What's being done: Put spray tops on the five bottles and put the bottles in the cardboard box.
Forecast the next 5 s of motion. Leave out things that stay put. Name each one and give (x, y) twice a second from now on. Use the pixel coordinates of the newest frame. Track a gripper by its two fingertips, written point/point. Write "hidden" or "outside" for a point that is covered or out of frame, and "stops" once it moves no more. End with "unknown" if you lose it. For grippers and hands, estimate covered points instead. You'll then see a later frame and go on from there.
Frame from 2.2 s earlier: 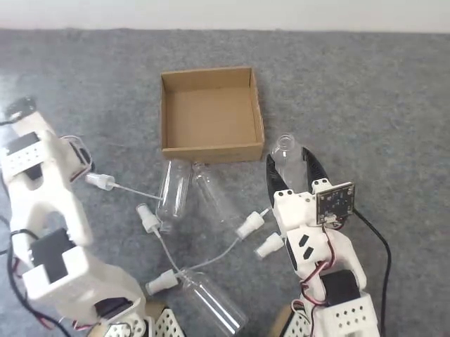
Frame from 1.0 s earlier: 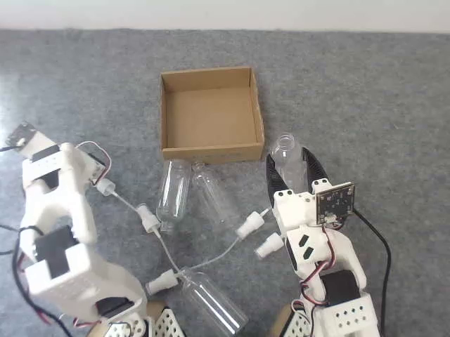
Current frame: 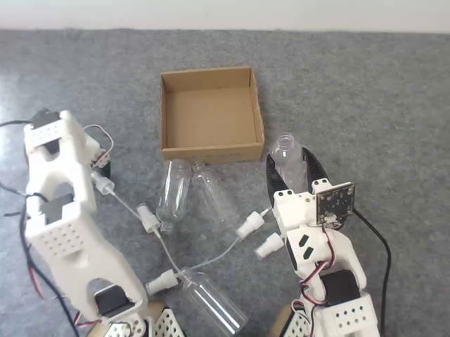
white spray top with tube: (110, 190) (85, 179) (67, 166) (58, 145) (69, 133) (100, 134) (110, 115) (130, 120) (133, 132) (131, 138) (146, 140)
clear plastic bottle: (290, 166) (283, 167) (281, 167) (277, 168) (274, 169) (273, 170) (261, 176) (242, 186) (227, 200) (225, 204) (221, 209)
left gripper: (95, 185)/(108, 176) (68, 174)/(81, 164) (51, 160)/(64, 151) (42, 137)/(55, 128) (53, 118)/(65, 109) (82, 113)/(96, 104) (92, 100)/(109, 89) (104, 101)/(122, 88) (101, 115)/(121, 100) (96, 123)/(117, 107) (116, 124)/(137, 110)
right gripper: (269, 154)/(304, 147) (262, 157)/(296, 148) (259, 158)/(293, 149) (255, 159)/(289, 149) (251, 161)/(285, 150) (250, 161)/(284, 150) (238, 168)/(271, 155) (219, 182)/(250, 164) (202, 201)/(231, 178) (199, 205)/(226, 180) (195, 212)/(221, 186)

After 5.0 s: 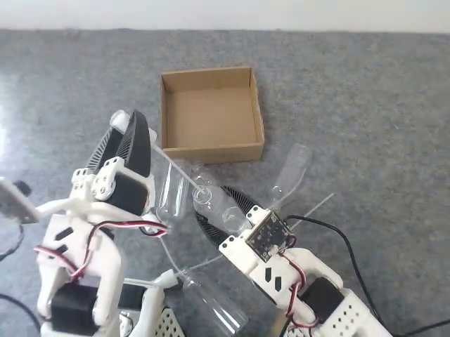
white spray top with tube: (146, 140) (168, 152) (187, 163) (199, 176) (205, 187) (209, 186) (212, 184) (214, 184) (215, 185) (217, 186) (223, 188)
clear plastic bottle: (221, 209) (221, 209) (223, 207) (225, 205) (226, 204) (227, 203) (229, 201) (229, 200) (230, 200) stops
left gripper: (116, 124)/(137, 110) (143, 133)/(164, 124) (166, 142)/(188, 136) (183, 150)/(209, 151) (187, 155)/(219, 160) (170, 152)/(204, 155) (153, 149)/(188, 149) (154, 151)/(188, 151) (158, 154)/(191, 155) (165, 157)/(197, 159) (176, 160)/(207, 165)
right gripper: (195, 212)/(221, 186) (196, 212)/(222, 186) (197, 210)/(223, 185) (198, 209)/(225, 183) (200, 207)/(227, 182) (202, 205)/(229, 180) (205, 202)/(232, 178) (206, 201)/(233, 177) stops

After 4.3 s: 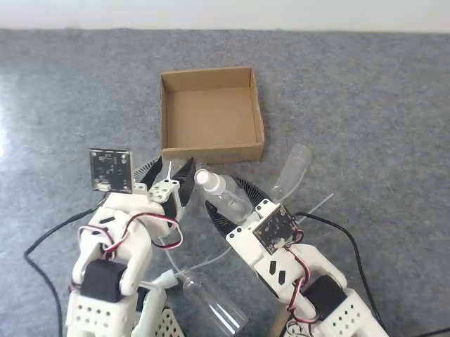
white spray top with tube: (215, 185) (220, 187) (226, 189) (228, 190) (227, 191) (226, 191) (224, 192) (225, 190) (232, 183) (254, 173) (290, 164)
clear plastic bottle: (230, 199) (232, 199) (235, 199) (235, 199) (235, 199) (234, 199) (233, 198) (234, 196) (240, 190) (261, 182) (298, 172)
left gripper: (161, 156)/(193, 157) (172, 159)/(203, 163) (183, 162)/(213, 168) (187, 163)/(217, 171) (186, 163)/(216, 171) (181, 162)/(212, 169) (152, 159)/(183, 159) (105, 164)/(135, 155) (100, 173)/(128, 163) (102, 175)/(130, 166) (103, 178)/(131, 168)
right gripper: (206, 201)/(233, 177) (208, 201)/(236, 176) (210, 201)/(238, 176) (210, 201)/(238, 176) (209, 201)/(237, 176) (209, 201)/(236, 176) (208, 199)/(235, 175) (210, 197)/(238, 174) (218, 190)/(247, 170) (238, 180)/(270, 162) (274, 170)/(312, 153)

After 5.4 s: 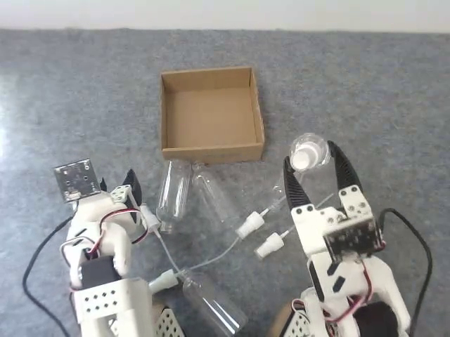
white spray top with tube: (306, 157) (299, 134) (273, 123) (240, 105) (221, 88) (202, 69) (186, 57) (175, 62) (167, 67) stops
clear plastic bottle: (312, 163) (308, 145) (285, 137) (252, 120) (231, 104) (210, 88) (193, 78) (182, 80) (174, 85) stops
right gripper: (287, 157)/(329, 140) (281, 137)/(324, 121) (256, 131)/(297, 109) (225, 117)/(263, 94) (207, 102)/(242, 85) (189, 86)/(221, 74) (176, 76)/(205, 67) (166, 80)/(194, 70) (158, 84)/(186, 73) (156, 82)/(185, 74) (157, 80)/(186, 74)

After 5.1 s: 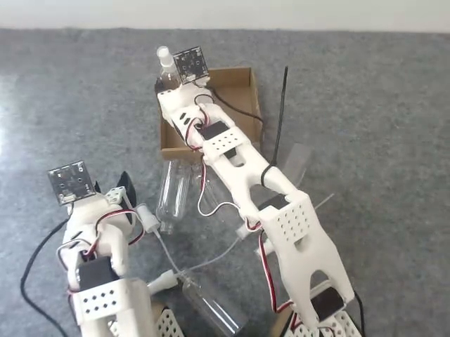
right gripper: (157, 79)/(186, 74) (160, 89)/(190, 79) (163, 98)/(195, 85) (169, 107)/(200, 91) (183, 118)/(215, 101) (188, 141)/(221, 121) (180, 170)/(209, 147) (178, 186)/(205, 163) (183, 192)/(210, 170) (188, 197)/(215, 176) (193, 202)/(219, 180)

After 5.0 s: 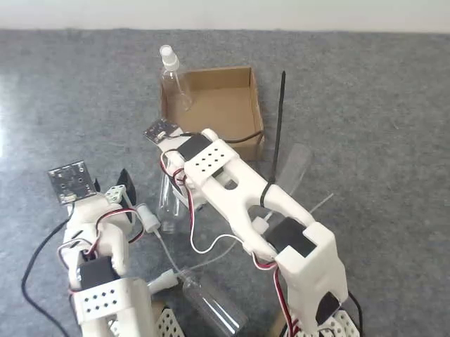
clear plastic bottle: hidden hidden hidden hidden hidden hidden hidden hidden (223, 199) (241, 192) (252, 188)
left gripper: (96, 178)/(124, 168) (96, 178)/(124, 168) (96, 178)/(124, 168) (96, 178)/(124, 168) (96, 178)/(124, 168) (96, 178)/(124, 168) (99, 178)/(128, 168) (112, 177)/(140, 170) stops
right gripper: (193, 202)/(219, 180) (195, 204)/(220, 182) (193, 204)/(219, 182) (191, 204)/(217, 182) (191, 204)/(217, 182) (193, 202)/(216, 183) (195, 200)/(215, 184) (196, 196)/(217, 180) (200, 191)/(223, 175) (221, 188)/(246, 173) (233, 187)/(259, 171)

